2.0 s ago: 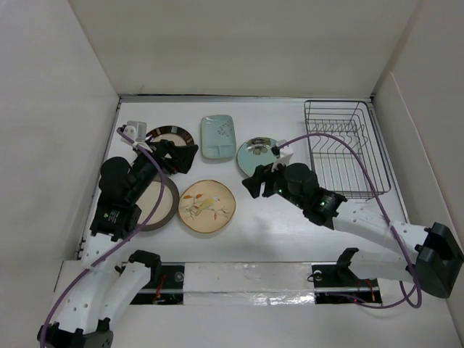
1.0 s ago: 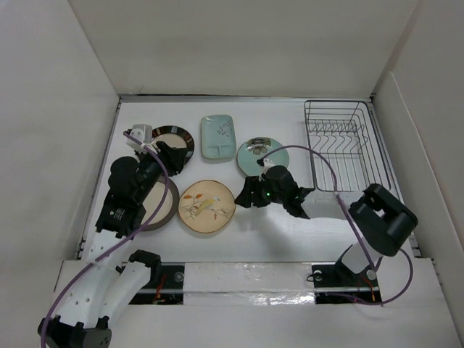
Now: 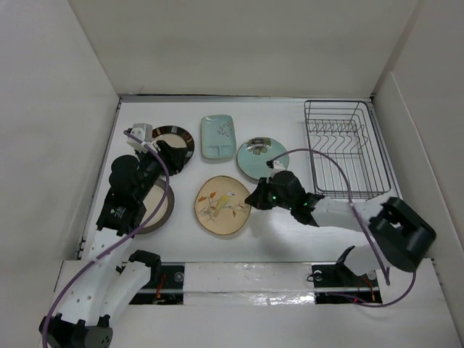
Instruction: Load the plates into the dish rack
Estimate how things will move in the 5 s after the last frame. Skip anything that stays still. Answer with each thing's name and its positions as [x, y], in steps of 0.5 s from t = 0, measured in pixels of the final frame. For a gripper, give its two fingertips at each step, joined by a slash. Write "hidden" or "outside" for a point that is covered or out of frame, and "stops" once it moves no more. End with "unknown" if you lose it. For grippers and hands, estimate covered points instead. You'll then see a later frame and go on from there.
tan plate with bird pattern: [223, 205] [257, 173] [290, 144] [323, 115] [320, 116] hidden hidden [319, 123] [321, 121] hidden hidden
robot's right gripper: [245, 200]/[245, 200] [327, 120]/[327, 120] [348, 117]/[348, 117] [340, 116]/[340, 116] [329, 119]/[329, 119] [331, 109]/[331, 109] [329, 114]/[329, 114] [326, 118]/[326, 118] [332, 111]/[332, 111] [347, 114]/[347, 114] [335, 130]/[335, 130]

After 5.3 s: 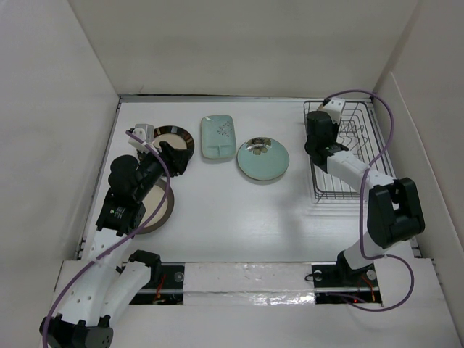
pale green rectangular plate: [218, 136] [218, 136] [218, 136] [218, 136] [219, 137] [220, 137] [285, 88] [345, 83] [380, 104] [372, 112] [365, 119]
robot's left gripper: [178, 149]/[190, 149] [181, 148]/[185, 149] [174, 148]/[177, 148] [172, 149]/[182, 148] [173, 149]/[183, 149] [174, 149]/[183, 149] [174, 149]/[184, 149] [181, 152]/[191, 153] [184, 160]/[195, 165] [183, 164]/[194, 170] [183, 164]/[194, 170]
robot's right gripper: [330, 130]/[335, 131] [317, 109]/[318, 110] [223, 130]/[226, 130] [235, 131]/[241, 131] [227, 138]/[233, 138] [229, 138]/[229, 138] [276, 85]/[276, 85] [388, 90]/[388, 90] [407, 103]/[407, 103] [393, 102]/[393, 102] [377, 111]/[377, 111]

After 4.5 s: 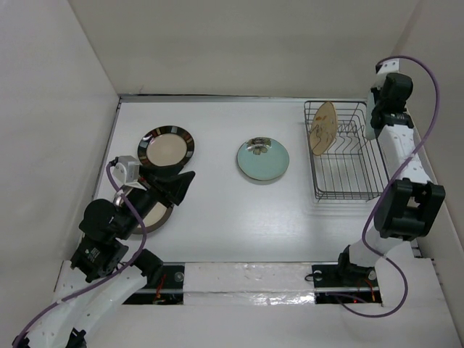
pale green rectangular plate: [373, 112] [366, 119] [362, 123] [359, 126] [356, 131] [357, 131] [359, 131] [359, 131] [359, 131] [359, 131] hidden
plate with dark striped rim: [167, 148] [167, 148] [167, 148] [167, 148] [167, 148] [167, 148] [167, 148] [167, 148] [166, 148] [168, 148] [239, 104]
robot's left gripper: [183, 164]/[194, 170] [183, 164]/[194, 170] [184, 165]/[195, 171] [184, 165]/[194, 171] [183, 165]/[194, 171] [185, 163]/[195, 168] [179, 158]/[181, 158] [168, 154]/[177, 154] stops
robot's right gripper: [395, 102]/[395, 102] [377, 111]/[377, 111] [384, 108]/[384, 108] [377, 115]/[377, 115] [368, 123]/[368, 123] [365, 101]/[381, 100] [267, 92]/[268, 92] [195, 148]/[205, 152] [181, 153]/[189, 158] [184, 157]/[184, 157] [205, 129]/[205, 129]

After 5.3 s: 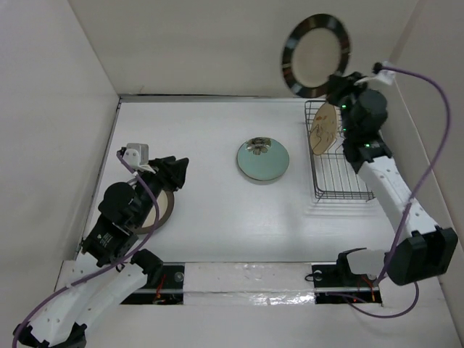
plate with dark striped rim: [315, 56] [369, 91] [367, 104] [359, 115] [354, 127] stops
cream plate with gray-brown rim: [144, 206] [144, 206] [144, 206] [144, 206] [144, 206] [144, 206] [144, 206] [144, 206] [143, 208] [188, 176] [312, 78]
robot's left gripper: [176, 156]/[187, 158] [184, 160]/[195, 164] [183, 161]/[194, 166] [184, 162]/[195, 166] [185, 162]/[196, 166] [184, 160]/[196, 163] [181, 159]/[183, 159] [168, 156]/[178, 157] [168, 156]/[179, 157] [155, 158]/[167, 158] [161, 157]/[173, 158]
robot's right gripper: [327, 75]/[327, 75] [384, 98]/[384, 98] [381, 107]/[381, 107] [375, 116]/[375, 116] [366, 130]/[366, 130] [359, 107]/[365, 110] [230, 160]/[237, 160] [168, 199]/[180, 199] [163, 202]/[163, 202] [189, 172]/[189, 172] [351, 82]/[351, 82]

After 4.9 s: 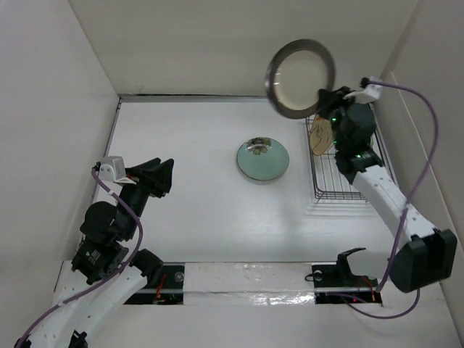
cream plate with gray-brown rim: [300, 79] [358, 72] [356, 97] [352, 113] [349, 120] [347, 126] stops
round teal plate with flower: [262, 159] [262, 159] [262, 159] [262, 159] [262, 159] [262, 159] [262, 159] [262, 159] [260, 160] [253, 162] [243, 149]
robot's left gripper: [160, 157]/[172, 158] [161, 158]/[173, 159] [163, 158]/[175, 160] [166, 158]/[178, 160] [167, 158]/[179, 160] [172, 157]/[185, 159] [212, 157]/[214, 157] [229, 162]/[245, 159] [240, 161]/[252, 157] [240, 161]/[242, 160] [215, 145]/[218, 145]
robot's right gripper: [319, 89]/[319, 89] [378, 74]/[379, 75] [377, 92]/[377, 92] [363, 108]/[363, 108] [357, 124]/[357, 124] [348, 113]/[366, 120] [335, 123]/[335, 123] [309, 143]/[311, 143] [303, 146]/[305, 146] [298, 148]/[305, 148] [269, 157]/[285, 155]

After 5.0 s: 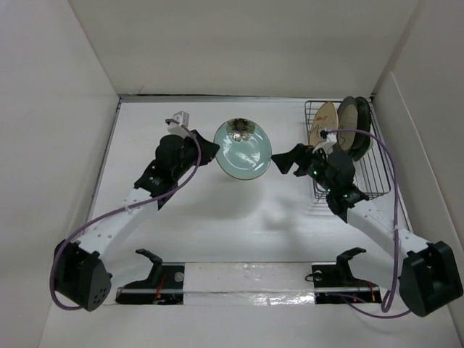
round teal plate with flower: [243, 149] [244, 157] [245, 166] [258, 150] [325, 91] [345, 94] [348, 108] [341, 119] [338, 125] [337, 130] [338, 131]
robot's left gripper: [216, 145]/[218, 145] [214, 156]/[217, 156] [218, 154]/[220, 154] [190, 136]/[212, 139] [175, 140]/[196, 142] [175, 141]/[195, 144] [177, 141]/[197, 145] stops
robot's right gripper: [271, 156]/[287, 155] [257, 160]/[269, 156] [249, 165]/[256, 160] [255, 161]/[256, 160] [350, 94]/[354, 95] [368, 89]/[371, 90] [358, 104]/[362, 104] [350, 115]/[353, 115] [348, 115]/[352, 115] [342, 129]/[348, 129] [339, 112]/[361, 120]

